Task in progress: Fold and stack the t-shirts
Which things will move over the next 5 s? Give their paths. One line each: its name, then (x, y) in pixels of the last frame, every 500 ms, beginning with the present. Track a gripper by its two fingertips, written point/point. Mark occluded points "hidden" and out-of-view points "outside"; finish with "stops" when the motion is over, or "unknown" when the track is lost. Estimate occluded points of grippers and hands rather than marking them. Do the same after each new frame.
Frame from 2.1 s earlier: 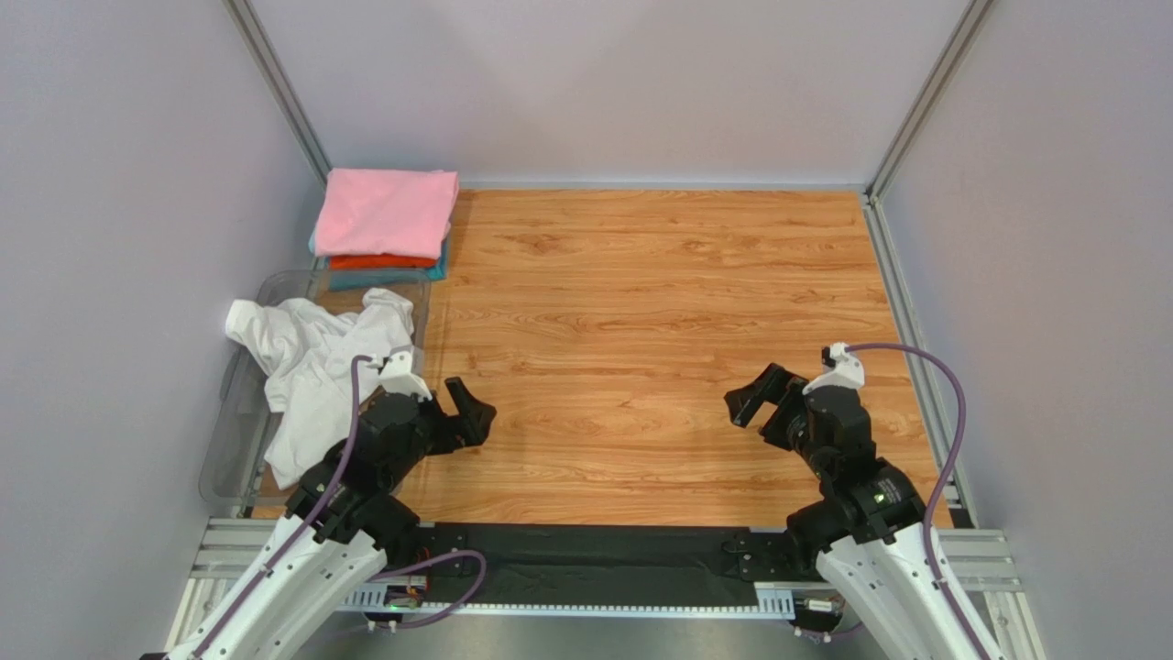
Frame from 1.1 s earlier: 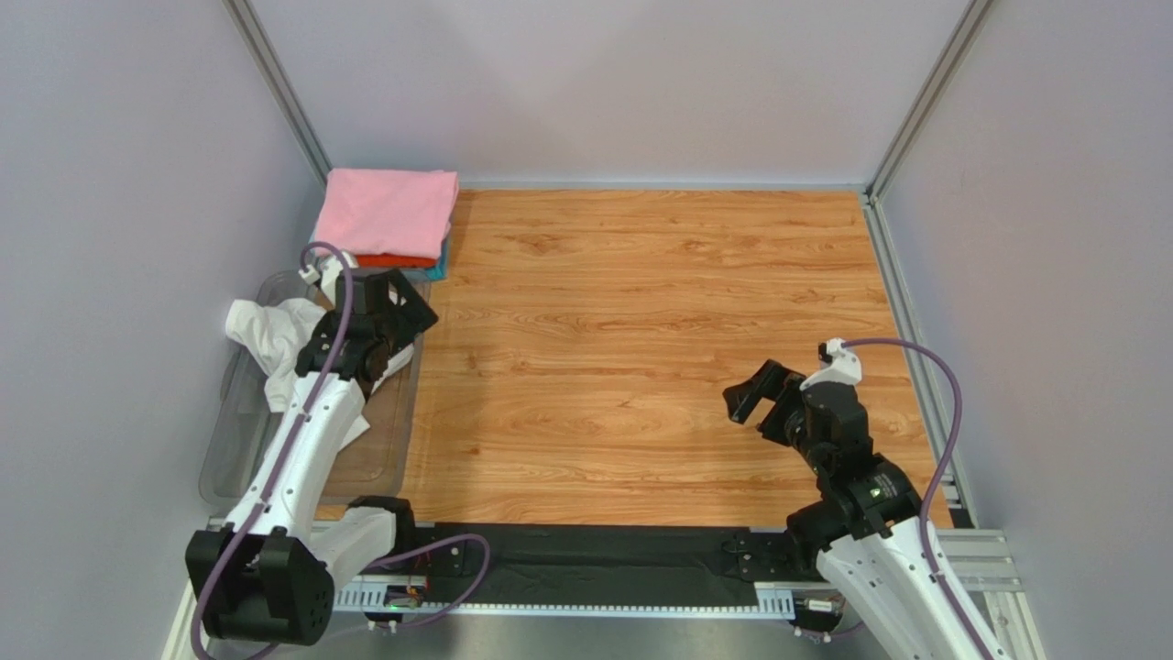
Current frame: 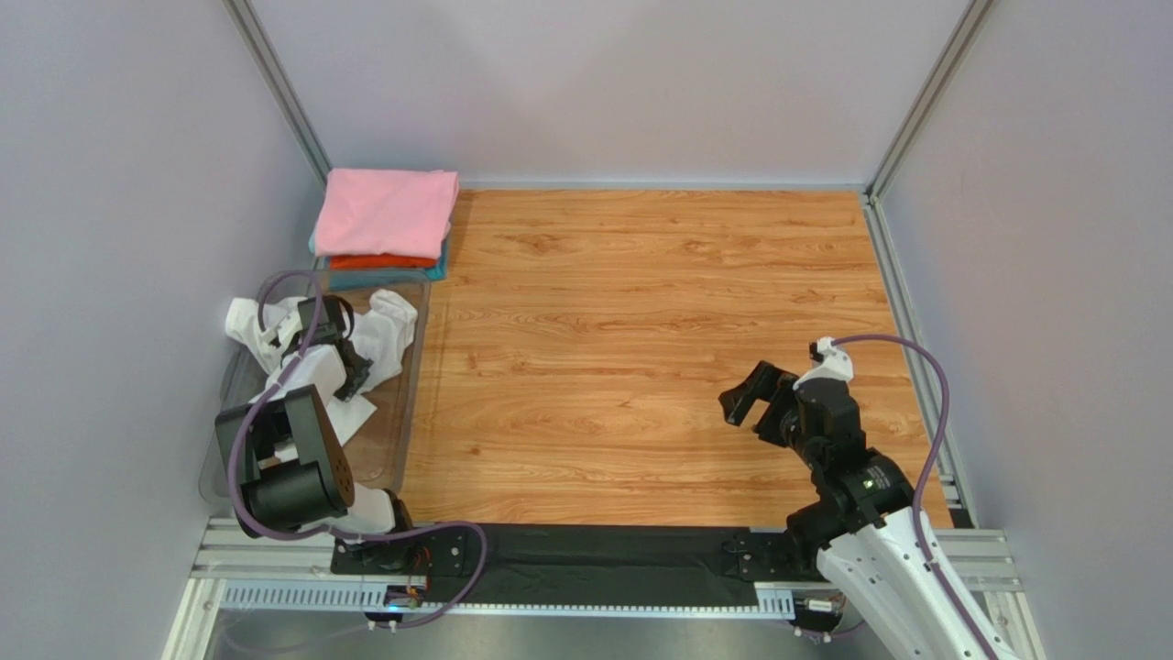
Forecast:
white t-shirt: (326, 361) (337, 370) (366, 328) (522, 259) (637, 321) (620, 354) (618, 359) (618, 359) (618, 363) (612, 368) (608, 369)
robot's left gripper: (353, 387)/(353, 387) (374, 363)/(374, 363) (416, 280)/(416, 280) (519, 124)/(519, 124) (623, 253)/(627, 254) (533, 351)/(577, 356) (493, 397)/(537, 396) (557, 344)/(572, 342) (574, 350)/(574, 350) (559, 369)/(559, 369) (557, 375)/(557, 375)
robot's right gripper: (723, 396)/(769, 412) (721, 396)/(767, 413) (720, 396)/(765, 411) (721, 400)/(766, 416) (723, 399)/(768, 415) (724, 400)/(769, 416) (722, 402)/(767, 419) (708, 406)/(753, 421) (684, 381)/(729, 393) (654, 359)/(695, 366) (658, 358)/(664, 359)

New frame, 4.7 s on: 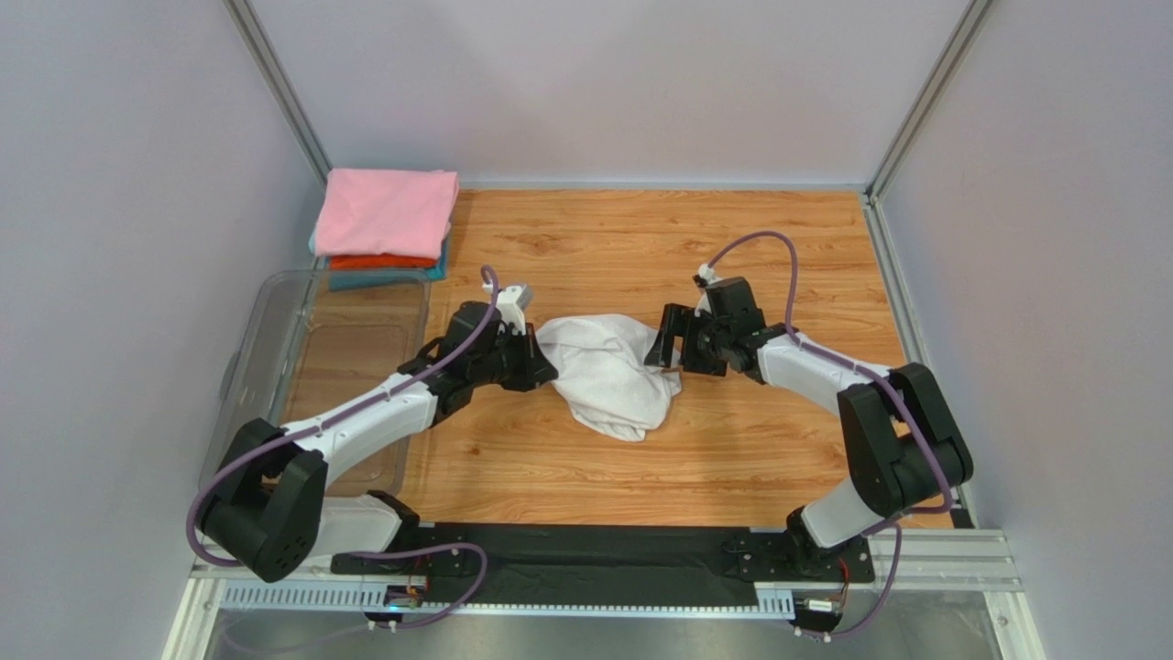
white t-shirt: (609, 370) (607, 368) (602, 361) (570, 431) (542, 453) (558, 434) (568, 427) (568, 427) (571, 426) (588, 424) (612, 397)
robot's left gripper: (557, 373)/(557, 373) (553, 377)/(553, 377) (544, 354)/(544, 354) (517, 351)/(517, 351) (569, 345)/(569, 345) (620, 354)/(655, 358) (503, 409)/(544, 414) (492, 489)/(527, 481) (516, 492)/(516, 492) (527, 419)/(527, 419) (496, 322)/(496, 322)
robot's right gripper: (648, 358)/(683, 364) (662, 353)/(664, 353) (720, 306)/(722, 306) (826, 339)/(829, 336) (762, 334)/(766, 333) (714, 362)/(764, 367) (669, 409)/(714, 405) (625, 423)/(674, 416) (645, 404)/(647, 404) (701, 353)/(703, 353) (793, 305)/(795, 304)

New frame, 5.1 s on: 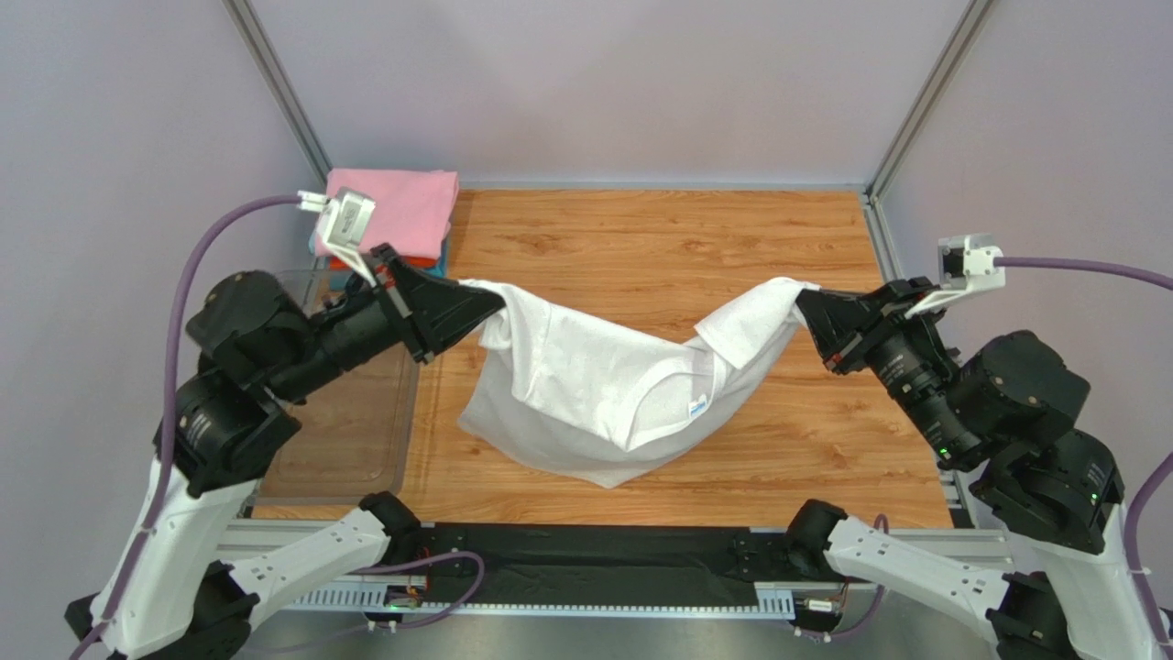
white t-shirt: (619, 387) (632, 327) (659, 223) (640, 333) (640, 335) (642, 335) (642, 337) (640, 339) (640, 339) (638, 341) (647, 345)
robot's left gripper: (509, 291)/(509, 291) (542, 149)/(542, 149) (528, 213)/(528, 213) (490, 431)/(521, 417) (526, 422)/(559, 415) (554, 422)/(585, 413) (534, 428)/(568, 419) stops
robot's right gripper: (799, 288)/(800, 288) (753, 176)/(753, 176) (816, 214)/(821, 215) (753, 387)/(808, 407) (706, 387)/(759, 397) (695, 366)/(724, 367) (702, 372)/(714, 373) (712, 376)/(715, 376) (732, 372)/(732, 372) (794, 357)/(794, 357) (846, 359)/(846, 359)

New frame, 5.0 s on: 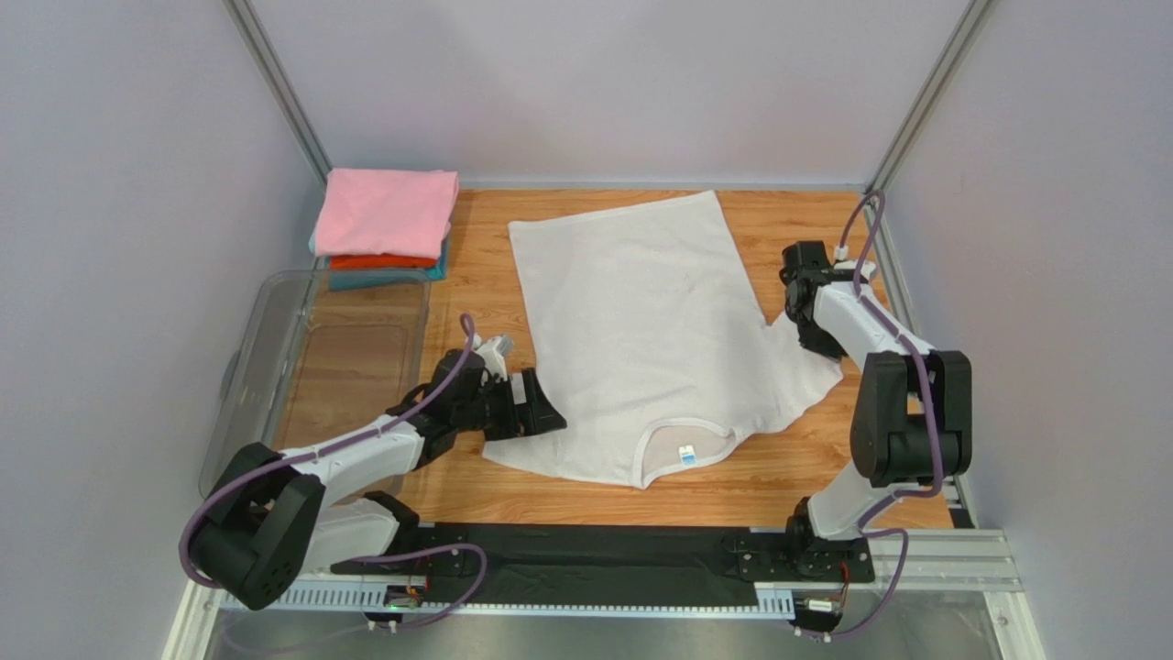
white t-shirt: (647, 345) (656, 350) (649, 353) (647, 354) (650, 350) (652, 378) (651, 378) (651, 381) (651, 381) (651, 377) (652, 346)
robot's left gripper: (530, 429)/(564, 424) (530, 432)/(563, 429) (522, 443)/(556, 441) (548, 374)/(586, 371) (570, 363)/(606, 359) (612, 430)/(645, 426) (647, 444)/(683, 440) (607, 433)/(650, 435) (531, 395)/(578, 392) (526, 395)/(571, 390) (548, 408)/(584, 397)
robot's right gripper: (842, 357)/(842, 357) (840, 367)/(888, 382) (744, 371)/(797, 392) (705, 410)/(755, 428) (730, 382)/(775, 406) (724, 321)/(769, 339) (713, 293)/(758, 304) (741, 294)/(794, 309) (718, 408)/(770, 423) (730, 372)/(779, 387) (714, 315)/(761, 325)

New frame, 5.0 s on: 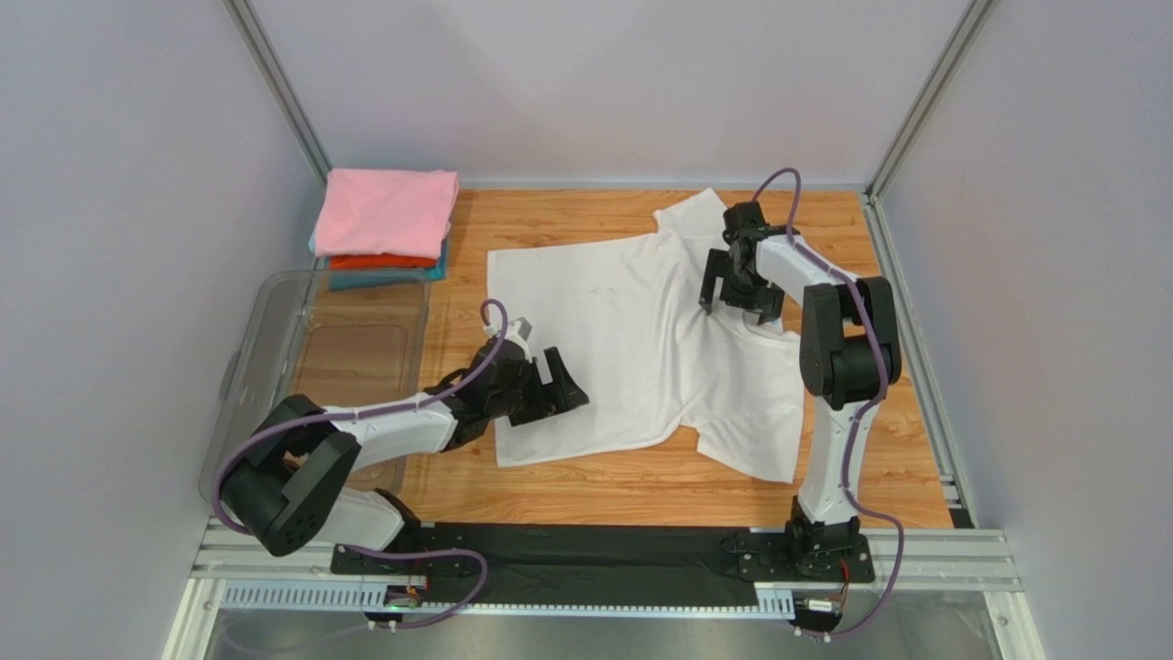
white t-shirt: (653, 343) (645, 345) (645, 345) (645, 345) (645, 345) (635, 348) stops
robot's left gripper: (549, 409)/(586, 398) (517, 410)/(559, 398) (479, 473)/(518, 456) (479, 476)/(504, 464) (492, 464)/(492, 464) (469, 460)/(469, 460) (465, 455)/(465, 455) (472, 452)/(472, 452) stops
robot's right gripper: (715, 311)/(762, 321) (758, 305)/(812, 323) (744, 389)/(789, 417) (733, 393)/(777, 420) (734, 394)/(779, 420) (704, 423)/(754, 435) (700, 476)/(757, 481) (734, 490)/(771, 504) (747, 503)/(755, 506) (750, 495)/(750, 495) (756, 487)/(756, 487)

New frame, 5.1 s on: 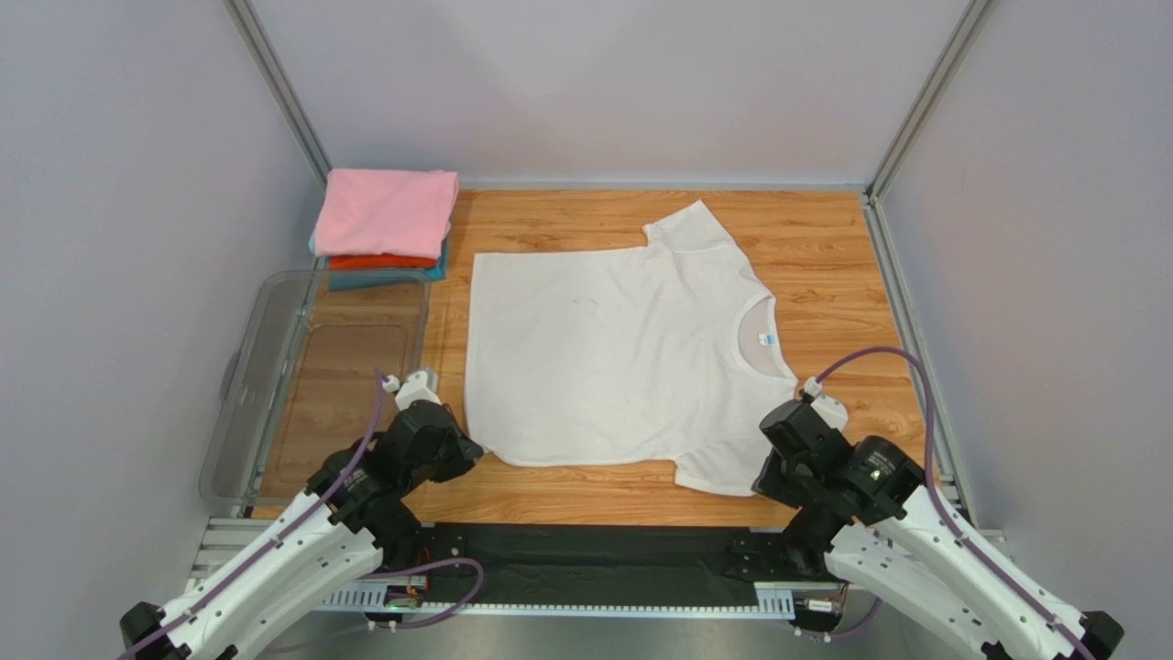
white t-shirt: (632, 356) (633, 355) (624, 340) (629, 329) (629, 324) (630, 323) (630, 323) (630, 323) (637, 340) (650, 377) (663, 392)
robot's left gripper: (479, 449)/(479, 449) (476, 451)/(476, 451) (473, 423)/(473, 423) (465, 389)/(465, 389) (466, 377)/(466, 377) (468, 370)/(468, 370) (457, 356)/(501, 338) (502, 358)/(543, 344) (522, 376)/(561, 362) (521, 425)/(562, 414) (500, 420)/(543, 409)
robot's right gripper: (758, 487)/(758, 487) (759, 467)/(759, 467) (755, 384)/(755, 384) (744, 331)/(744, 331) (738, 308)/(738, 308) (728, 299)/(728, 299) (701, 280)/(748, 297) (699, 314)/(744, 331) (694, 339)/(737, 359) (724, 396)/(768, 423) (741, 393)/(787, 421)

